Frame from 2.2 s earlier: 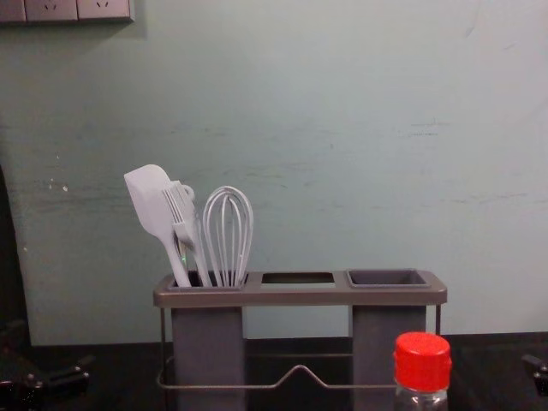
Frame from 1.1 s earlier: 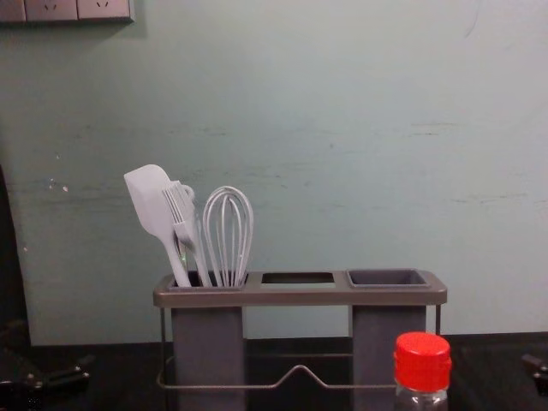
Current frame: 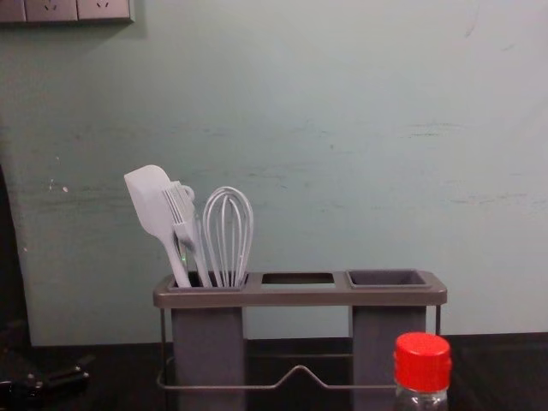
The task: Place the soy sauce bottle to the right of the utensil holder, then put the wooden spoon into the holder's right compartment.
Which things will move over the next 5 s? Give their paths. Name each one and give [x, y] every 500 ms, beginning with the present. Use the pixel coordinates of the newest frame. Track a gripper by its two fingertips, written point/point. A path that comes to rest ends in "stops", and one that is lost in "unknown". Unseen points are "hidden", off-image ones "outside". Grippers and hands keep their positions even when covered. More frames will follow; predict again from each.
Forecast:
soy sauce bottle with red cap: [422, 378] [422, 378] [422, 378] [422, 378] [422, 378] [422, 378] [422, 378] [432, 374] [475, 371] [540, 370] [533, 354]
robot's right gripper: outside outside [546, 396]/outside outside/[477, 352] [401, 409]/[426, 346] [386, 402]/[415, 340] [389, 391]/[410, 346] [396, 379]/[407, 355] [458, 330]/[468, 309] outside [530, 284]/[545, 271]

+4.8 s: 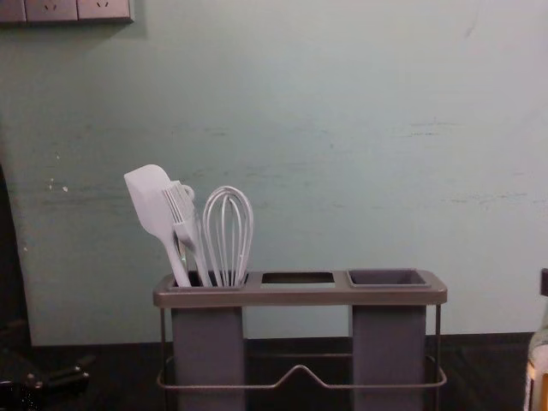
soy sauce bottle with red cap: [539, 362] [521, 339] [498, 343] [487, 346] stops
robot's right gripper: [545, 282]/outside [504, 273]/[519, 261] [473, 279]/[489, 268] [467, 291]/[482, 280] [466, 292]/[483, 279] [457, 299]/[493, 273] [456, 300]/[496, 271] [478, 267]/[519, 237] [474, 205]/[516, 171] [311, 283]/[353, 222] outside/[268, 349]

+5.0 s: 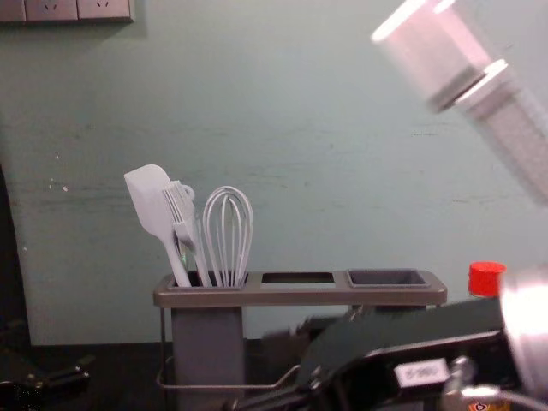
wooden spoon: hidden hidden hidden hidden hidden hidden hidden hidden [243, 349] [321, 220] [393, 112]
robot's right gripper: outside/[268, 349] outside outside outside outside outside outside outside [191, 382]/[248, 325] [253, 123]/[313, 75] outside

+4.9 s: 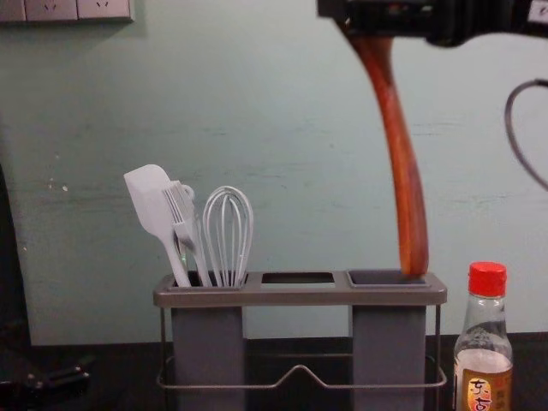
wooden spoon: [391, 116] [397, 97] [390, 98] [379, 119] [375, 144] [375, 165] [376, 186] [376, 208] [377, 230] [377, 248] [374, 259]
robot's right gripper: outside outside [343, 44]/outside [338, 76]/[380, 32] [336, 99]/[376, 56] [340, 119]/[379, 75] [340, 153]/[378, 109] [342, 177]/[379, 131] [349, 204]/[386, 156] [354, 226]/[391, 178] [349, 239]/[386, 192]

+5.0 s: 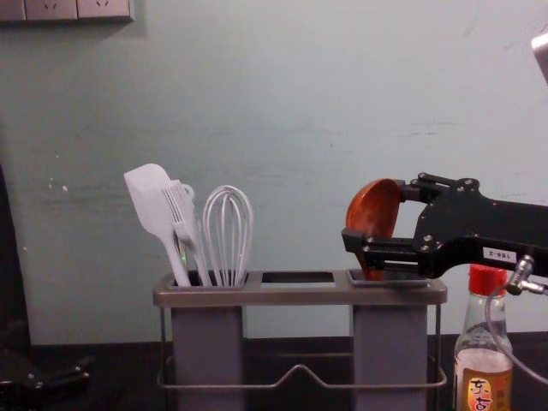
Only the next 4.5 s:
wooden spoon: [374, 259] [373, 262] [366, 262] stops
robot's right gripper: [349, 239]/[386, 192] [348, 241]/[390, 186] [347, 236]/[390, 180] [372, 165]/[428, 112] [465, 154]/[541, 105] outside outside outside outside outside

